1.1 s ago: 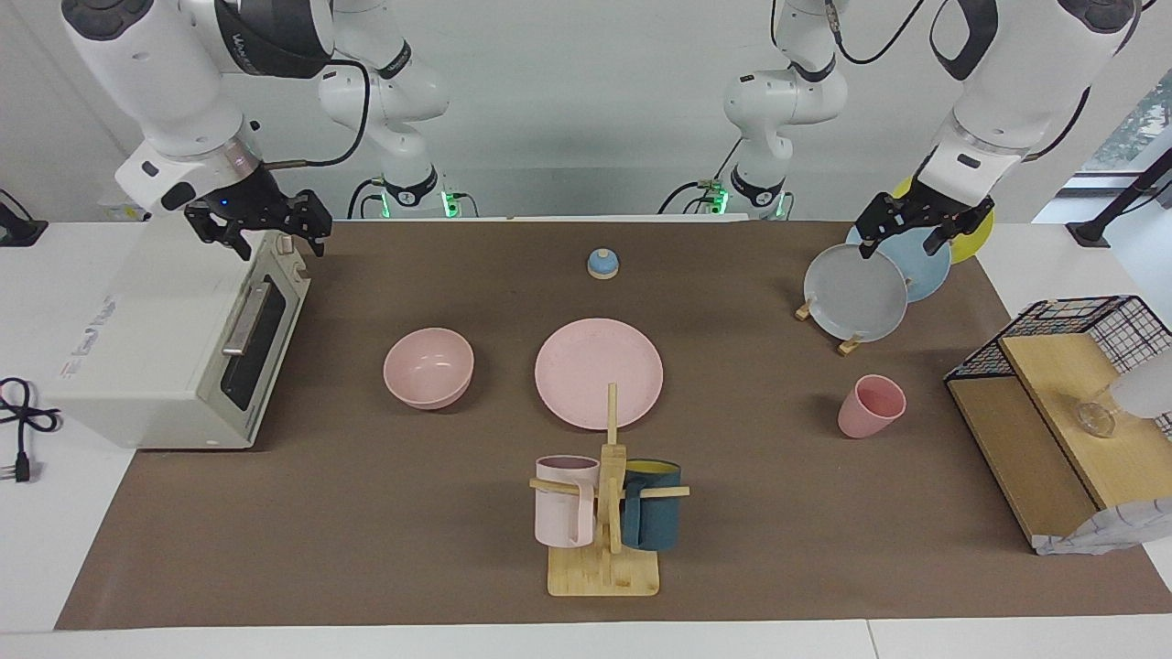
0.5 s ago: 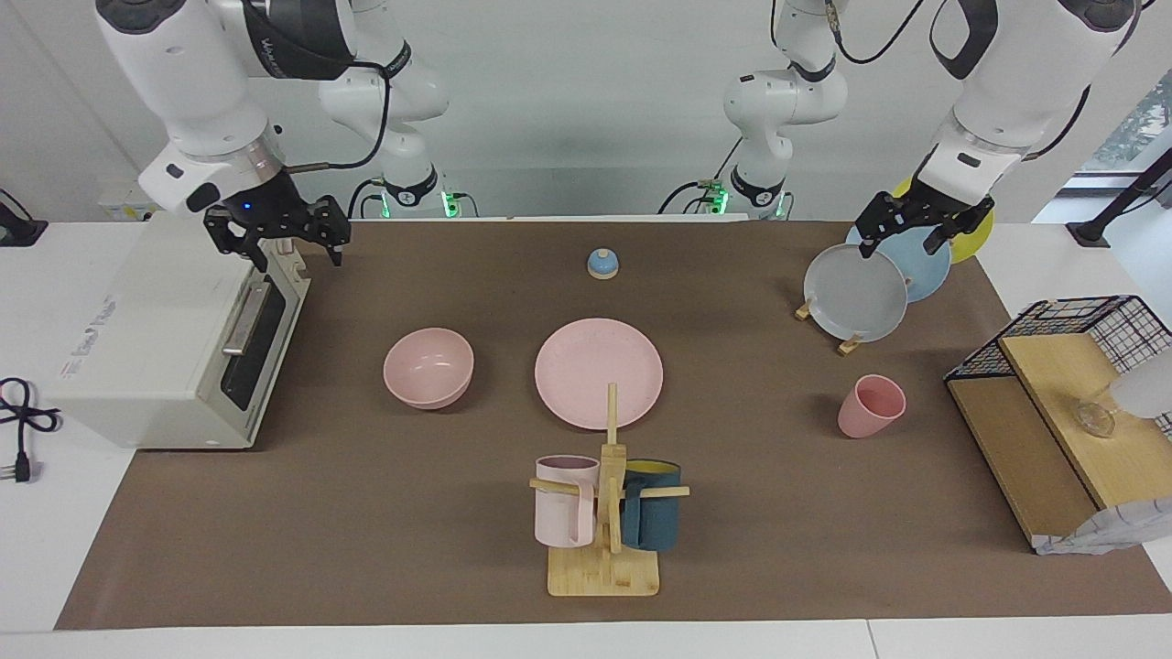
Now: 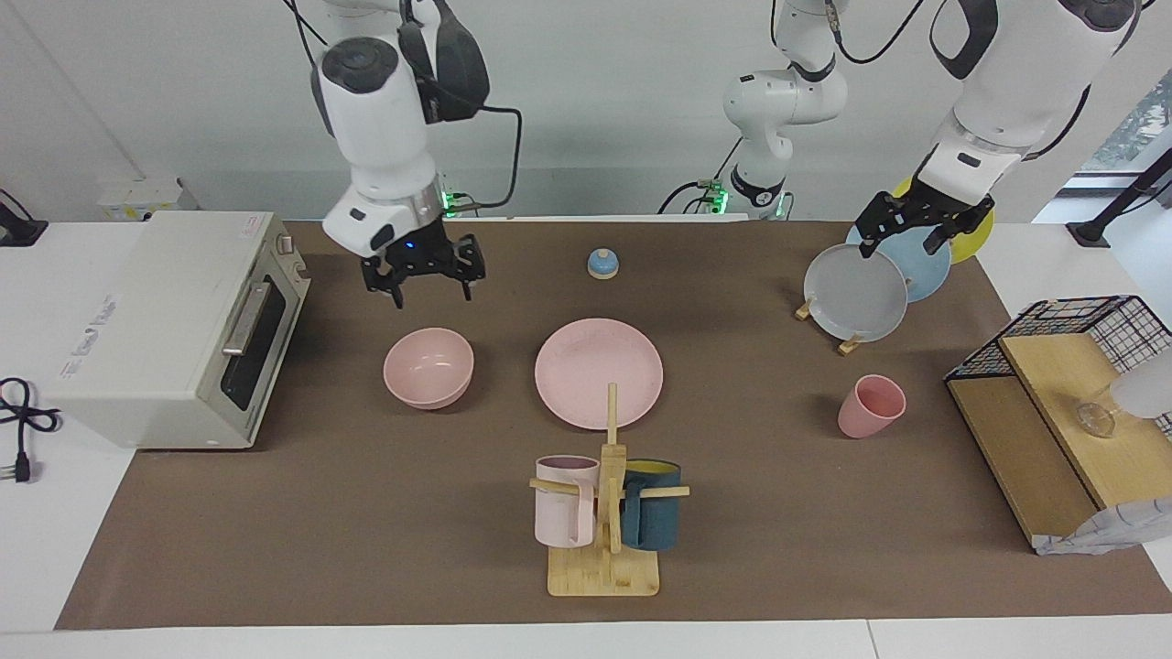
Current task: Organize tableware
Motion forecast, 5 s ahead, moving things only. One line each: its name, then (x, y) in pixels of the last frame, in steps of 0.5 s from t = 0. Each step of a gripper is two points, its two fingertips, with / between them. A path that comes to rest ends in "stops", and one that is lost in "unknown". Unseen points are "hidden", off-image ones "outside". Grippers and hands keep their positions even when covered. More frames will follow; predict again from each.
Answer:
pink bowl: (428, 368) (428, 368) (426, 369) (454, 358) (525, 326) (574, 337) (603, 351) stops
pink cup without handle: (872, 406) (872, 406) (872, 406) (872, 406) (872, 406) (872, 406) (872, 406) (872, 406) (868, 398) (859, 377) (714, 331)
robot's left gripper: (869, 253)/(928, 248) (869, 252)/(929, 248) (869, 252)/(929, 248) (870, 254)/(930, 250) (861, 305)/(919, 301) (840, 390)/(893, 386) (836, 397)/(887, 392) (831, 405)/(880, 400) (848, 409)/(855, 409) (843, 381)/(846, 380) (653, 325)/(655, 324)
robot's right gripper: (419, 318)/(480, 311) (445, 355)/(497, 348) (456, 361)/(482, 355) (476, 350)/(478, 350) (584, 316)/(586, 315) (645, 349)/(647, 349) (639, 350)/(644, 350) (581, 345)/(630, 344) (424, 308)/(489, 308) (282, 269)/(350, 267) (282, 276)/(345, 275)

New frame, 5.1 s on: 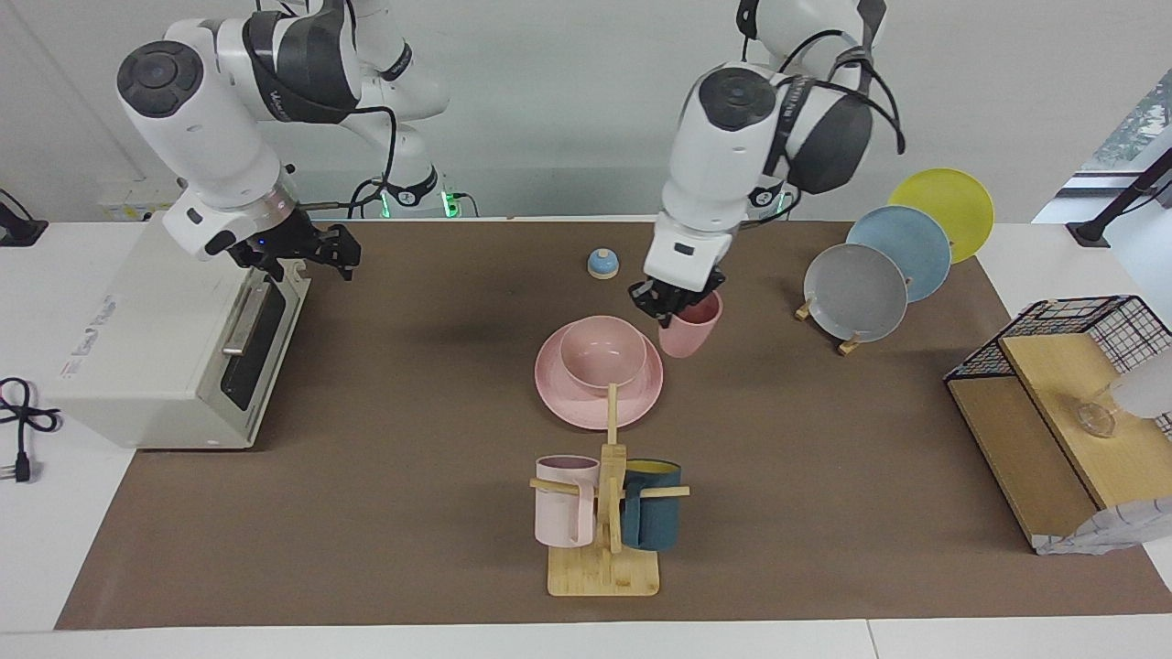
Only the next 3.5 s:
pink cup without handle: (690, 324) (619, 348) (613, 350) stops
robot's left gripper: (630, 327)/(632, 326) (597, 354)/(599, 353) (594, 364)/(596, 363) (583, 368)/(613, 355) (729, 314)/(781, 293) (858, 265)/(914, 254) (871, 267)/(929, 260) (875, 240)/(934, 233)
robot's right gripper: (281, 276)/(344, 275) (283, 283)/(347, 282) (265, 289)/(329, 286) (275, 288)/(339, 284) (267, 274)/(331, 271) (258, 275)/(322, 272) stops

